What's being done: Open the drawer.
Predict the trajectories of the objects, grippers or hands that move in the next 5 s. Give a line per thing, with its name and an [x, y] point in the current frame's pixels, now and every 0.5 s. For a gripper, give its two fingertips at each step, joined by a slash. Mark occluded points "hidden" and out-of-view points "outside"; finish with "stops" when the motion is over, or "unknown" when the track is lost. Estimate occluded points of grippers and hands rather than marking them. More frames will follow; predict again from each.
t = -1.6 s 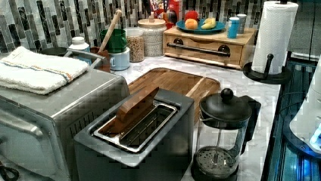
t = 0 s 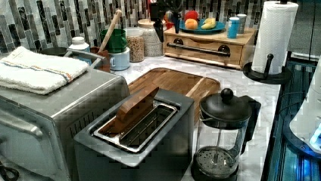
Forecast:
wooden drawer with black handle: [206, 47] [206, 47] [206, 47] [206, 47] [206, 47] [206, 47] [206, 47] [206, 47] [206, 48] [202, 51] [196, 55]
black robot gripper: [162, 42]/[177, 33] [172, 39]/[185, 30] [179, 36]/[190, 27] [180, 35]/[190, 26] [179, 46]/[188, 36] [182, 51]/[191, 41] [186, 57]/[195, 47] [185, 59]/[194, 49] [182, 60]/[193, 49] [173, 64]/[187, 54] [163, 71]/[178, 60]

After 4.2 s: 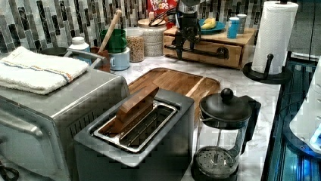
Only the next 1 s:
wooden drawer with black handle: [205, 48] [200, 53] [194, 57]
black robot gripper: [180, 60]/[192, 50] [169, 67]/[183, 56] [159, 74]/[174, 63]

